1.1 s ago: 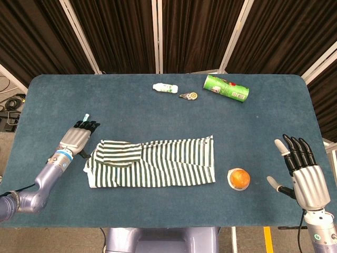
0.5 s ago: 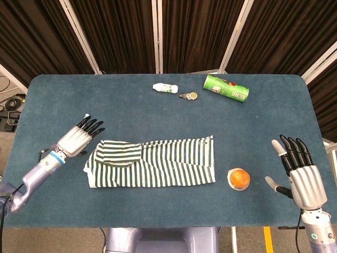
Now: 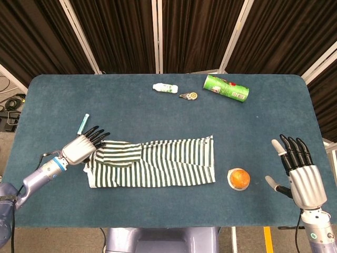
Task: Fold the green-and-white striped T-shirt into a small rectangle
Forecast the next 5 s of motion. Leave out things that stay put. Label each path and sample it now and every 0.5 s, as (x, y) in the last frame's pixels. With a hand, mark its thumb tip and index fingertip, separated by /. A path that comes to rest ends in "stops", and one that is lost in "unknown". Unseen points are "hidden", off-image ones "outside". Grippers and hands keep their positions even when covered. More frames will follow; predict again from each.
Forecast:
green-and-white striped T-shirt: (151, 163) (151, 163) (151, 163) (151, 163) (151, 163) (152, 163) (152, 163) (153, 163) (150, 163) (135, 163) (113, 163)
left robot hand: (93, 158)/(105, 143) (97, 155)/(106, 145) (97, 155)/(106, 145) (98, 155)/(107, 146) (102, 153)/(109, 146) (106, 152)/(110, 147) (108, 151)/(111, 148) (107, 151)/(110, 148) (102, 152)/(105, 149) (85, 152)/(88, 149) (62, 153)/(64, 149)

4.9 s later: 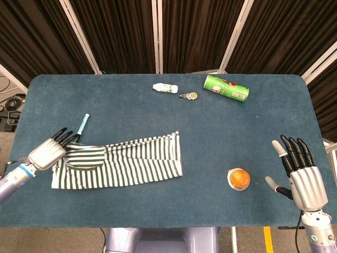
green-and-white striped T-shirt: (117, 163) (95, 163) (99, 162) (115, 161) (122, 160) (125, 159) stops
left robot hand: (66, 152)/(69, 149) (42, 153)/(45, 150) (57, 149)/(60, 145) (96, 143)/(98, 139) (120, 139)/(123, 135) (134, 140)/(138, 136) (142, 140)/(145, 136) (147, 138)/(154, 130) (145, 139)/(156, 117) (111, 146)/(115, 112) (69, 155)/(66, 116)
right robot hand: (266, 178)/(274, 141) (265, 178)/(272, 142) (265, 178)/(272, 142) (267, 178)/(274, 141) (268, 177)/(275, 140) (268, 176)/(277, 139) (270, 175)/(279, 138) stops

